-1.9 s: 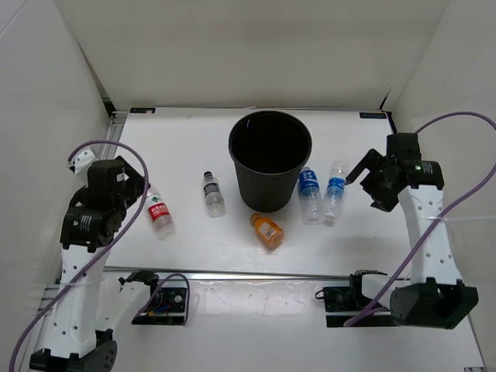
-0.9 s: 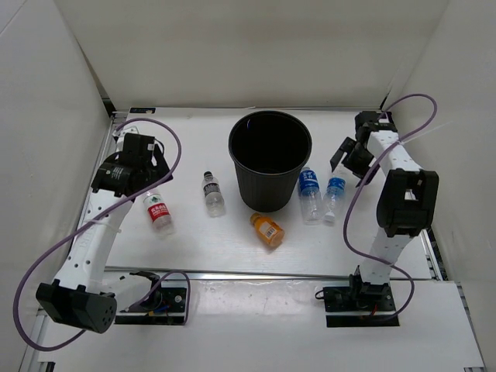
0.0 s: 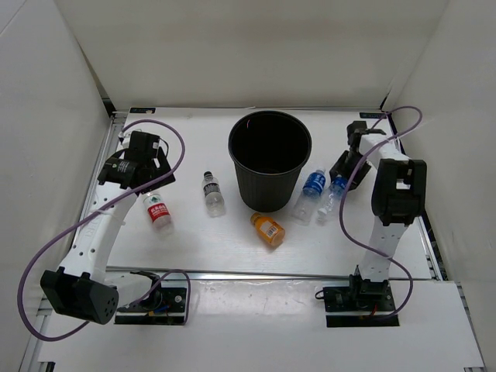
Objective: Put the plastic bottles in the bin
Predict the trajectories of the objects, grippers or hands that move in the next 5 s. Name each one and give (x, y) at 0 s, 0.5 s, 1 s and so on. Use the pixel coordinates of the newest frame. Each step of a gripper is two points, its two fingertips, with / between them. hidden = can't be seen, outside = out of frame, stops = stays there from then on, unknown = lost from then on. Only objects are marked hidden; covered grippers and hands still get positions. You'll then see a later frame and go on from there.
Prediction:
clear bottle with light blue label: (336, 191) (361, 122) (287, 106) (271, 152) (281, 159) (283, 159) (283, 159) (283, 159) (282, 158) (279, 157) (277, 156)
clear bottle with dark blue label: (309, 195) (318, 199) (310, 194) (304, 192) (305, 192) (311, 192) (318, 189) (322, 188) (322, 188) (317, 188) (314, 189)
clear bottle with red label: (159, 212) (159, 212) (159, 212) (159, 212) (159, 212) (158, 210) (160, 119) (234, 80) (269, 110) hidden hidden
robot's left gripper: (137, 191)/(165, 180) (146, 190)/(173, 180) (146, 190)/(173, 179) (136, 201)/(161, 187) (144, 212)/(164, 195) (148, 220)/(165, 205) (152, 142)/(163, 130) (233, 68)/(248, 62) (258, 114)/(284, 113) (221, 121)/(251, 119) (175, 159)/(205, 152)
robot's right gripper: (334, 183)/(347, 192) (359, 104)/(370, 117) (278, 81)/(293, 86) (268, 106)/(296, 110) (294, 97)/(325, 102) (304, 117)/(335, 120) (311, 123)/(343, 127) (329, 121)/(359, 132) (344, 147)/(371, 162) (325, 164)/(349, 178) (310, 172)/(332, 182)

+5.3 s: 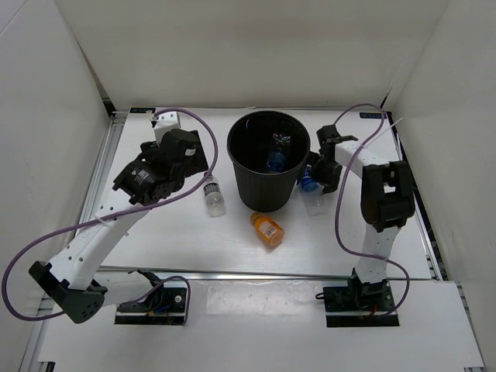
clear bottle with light blue label: (277, 156) (277, 156) (277, 156) (277, 156) (281, 157) (285, 158) stops
clear bottle with dark blue label: (312, 190) (318, 193) (330, 115) (275, 130) (261, 150) (267, 158) stops
small clear bottle with black label: (213, 195) (213, 195) (213, 195) (213, 195) (213, 195) (213, 195) (209, 196) (221, 171) (246, 124) (256, 122) (252, 157)
robot's left gripper: (168, 164)/(198, 157) (163, 168)/(194, 161) (152, 174)/(181, 164) (151, 184)/(179, 174) (162, 188)/(186, 176) (190, 193)/(212, 182) (203, 199)/(223, 192) (189, 187)/(203, 180) (216, 58)/(232, 55) (258, 128)/(282, 128) (201, 125)/(230, 121)
robot's right gripper: (299, 184)/(321, 193) (313, 190)/(328, 197) (335, 85)/(351, 97) (251, 118)/(271, 119) (274, 100)/(305, 105) (310, 95)/(342, 103) (323, 107)/(355, 115) (323, 115)/(355, 123) (322, 121)/(353, 130) (336, 133)/(366, 146) (306, 188)/(333, 186)

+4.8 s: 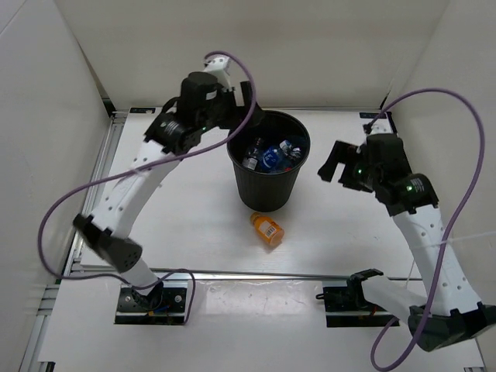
orange bottle: (267, 230) (267, 230) (265, 230) (263, 230) (259, 227) (255, 225) (252, 224) (243, 211) (245, 156) (268, 137) (255, 167)
robot's left gripper: (236, 114)/(263, 113) (166, 158)/(195, 149) (155, 180)/(184, 171) (149, 191)/(178, 182) (147, 195)/(176, 186) (145, 199)/(174, 190) (141, 203)/(171, 195) (136, 205)/(166, 195) (136, 201)/(164, 189) (140, 197)/(169, 187) (144, 197)/(172, 186)
robot's right gripper: (319, 171)/(347, 178) (282, 240)/(304, 225) (272, 253)/(295, 236) (256, 245)/(278, 229) (254, 244)/(276, 228) (249, 233)/(272, 219) (249, 233)/(265, 223) (238, 236)/(254, 223) (243, 148)/(267, 139) (260, 138)/(291, 131) (302, 110)/(332, 115)

